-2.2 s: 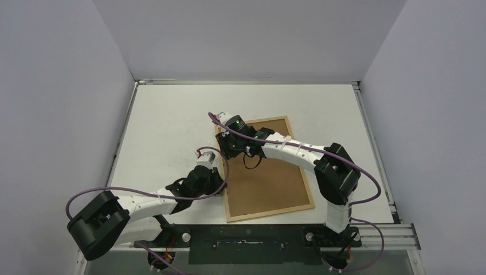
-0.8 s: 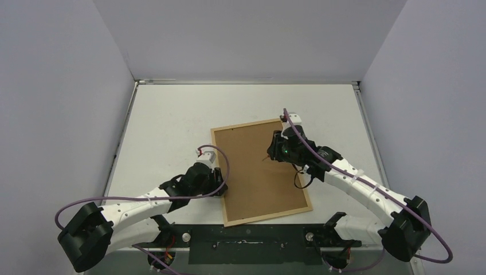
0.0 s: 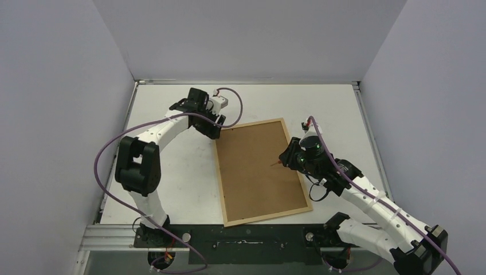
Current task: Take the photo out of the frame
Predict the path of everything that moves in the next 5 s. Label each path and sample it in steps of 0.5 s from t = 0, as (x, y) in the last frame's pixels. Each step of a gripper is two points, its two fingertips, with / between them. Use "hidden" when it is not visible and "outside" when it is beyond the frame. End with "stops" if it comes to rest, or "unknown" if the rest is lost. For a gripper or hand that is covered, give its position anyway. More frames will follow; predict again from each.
wooden picture frame: (257, 169) (257, 169) (257, 169) (257, 171) (257, 171) (257, 171) (262, 170) (279, 167) (298, 169) (313, 178) (314, 179)
blue and red screwdriver: (286, 161) (288, 162) (288, 162) (288, 161) (288, 161) (288, 162) (290, 163) (291, 159) (285, 161) (279, 169) (284, 178)
robot's left gripper: (209, 130)/(218, 136) (215, 128)/(222, 136) (217, 129)/(219, 132) (216, 138)/(218, 140) (217, 115)/(223, 121) (216, 130)/(221, 136) (217, 134)/(217, 135) (218, 152)/(220, 153) (243, 183)/(246, 184) (254, 206)/(256, 206) (256, 205)/(259, 205)
robot's right gripper: (281, 156)/(286, 157) (282, 157)/(287, 158) (283, 157)/(288, 158) (283, 157)/(288, 158) (283, 157)/(288, 158) (283, 158)/(288, 159) (285, 158)/(290, 159) (289, 155)/(294, 157) (276, 162)/(281, 162) (274, 166)/(278, 167) (280, 173)/(284, 174)

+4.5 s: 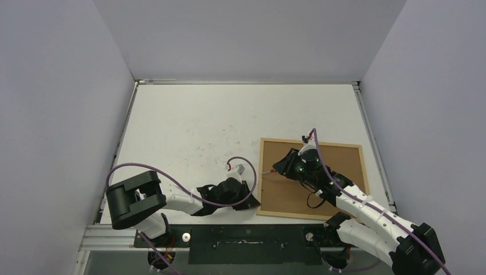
blue and red screwdriver: (279, 169) (285, 178) (283, 185) (285, 186) (283, 182) (267, 175) (262, 174) (260, 170) (260, 169) (258, 176) (258, 178)
robot's left gripper: (254, 206)/(256, 206) (256, 205)/(259, 205) (255, 206)/(258, 206) (255, 206)/(258, 206) (244, 207)/(252, 206) (224, 164)/(236, 167) (242, 174)/(247, 182) (248, 183)/(248, 185) (245, 186)/(245, 186) (241, 192)/(241, 192) (241, 193)/(241, 193)
robot's right gripper: (274, 166)/(278, 167) (280, 174)/(284, 175) (279, 182)/(283, 182) (283, 184)/(286, 184) (283, 181)/(287, 181) (264, 169)/(266, 168) (260, 170)/(261, 168) (257, 165)/(258, 163) (257, 174)/(259, 169) (259, 179)/(259, 173) (258, 179)/(258, 177)

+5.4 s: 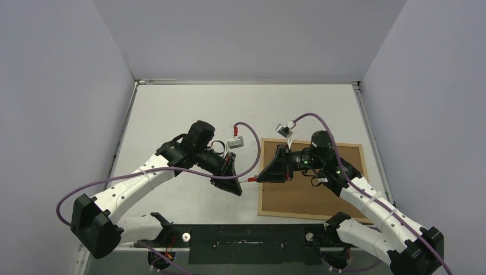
wooden picture frame: (314, 179) (314, 179) (314, 179) (314, 179) (314, 179) (313, 178) (308, 177) (302, 176) (302, 176) (301, 178) (289, 179)
blue and red screwdriver: (258, 179) (276, 179) (286, 189) (284, 190) (282, 191) (281, 191) (274, 189) (267, 188) (269, 183) (270, 187) (263, 193)
robot's left gripper: (242, 191)/(242, 192) (216, 174)/(228, 176) (233, 190)/(247, 193) (235, 190)/(249, 192) (232, 192)/(246, 194) (233, 192)/(246, 193) (233, 193)/(246, 194) (232, 195)/(245, 197) (242, 191)/(247, 192) (242, 195)/(245, 195) (231, 200)/(234, 200)
robot's right gripper: (257, 180)/(257, 178) (273, 178)/(276, 178) (284, 190)/(288, 189) (279, 189)/(283, 189) (279, 191)/(283, 190) (278, 191)/(282, 190) (272, 190)/(275, 189) (264, 193)/(267, 192) (266, 187)/(269, 186) (268, 191)/(271, 190) (262, 198)/(265, 196)

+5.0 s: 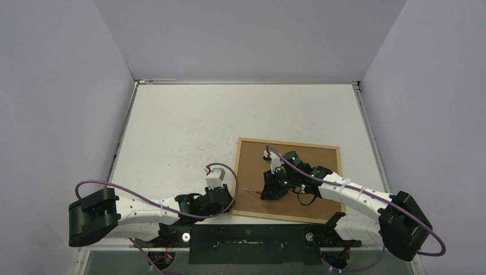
wooden picture frame: (289, 179) (287, 180) (287, 180) (287, 180) (286, 180) (286, 180) (286, 180) (282, 176) (279, 173) (277, 171) (274, 168)
blue and red screwdriver: (263, 194) (254, 194) (253, 193) (254, 194) (253, 194) (252, 194) (251, 194) (247, 194) (244, 190) (242, 187) (239, 182)
robot's right gripper: (262, 198)/(265, 196) (253, 197)/(256, 195) (252, 196)/(255, 194) (254, 197)/(257, 194) (253, 199)/(255, 196) (252, 200)/(254, 198) (249, 200)/(252, 198) (245, 198)/(248, 197) (242, 194)/(246, 192) (239, 192)/(243, 189) (235, 186)/(239, 183)

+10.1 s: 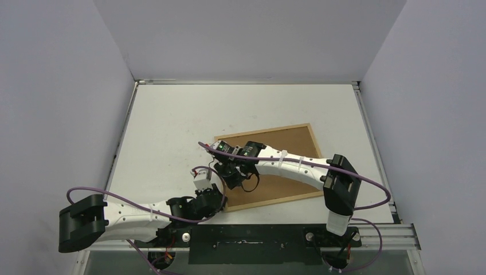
wooden picture frame: (271, 165) (269, 167) (264, 168) (258, 169) (252, 170) (248, 170) stops
blue and red screwdriver: (232, 183) (258, 170) (280, 158) (299, 156) (314, 159) (312, 167) (310, 174) (312, 172) (315, 171) stops
robot's left gripper: (222, 199)/(225, 199) (221, 200)/(224, 200) (211, 196)/(214, 196) (202, 193)/(205, 192) (194, 198)/(197, 197) (192, 199)/(195, 198) (191, 196)/(194, 195) (188, 196)/(191, 195) (189, 197)/(192, 195) (191, 197)/(194, 195) (190, 194)/(199, 189)
robot's right gripper: (229, 186)/(234, 183) (257, 168)/(261, 166) (275, 159)/(280, 159) (294, 153)/(299, 154) (314, 161)/(318, 163) (307, 168)/(312, 170) (305, 174)/(310, 175) (306, 172)/(311, 172) (311, 167)/(317, 167) (311, 167)/(320, 167) (292, 169)/(306, 173)

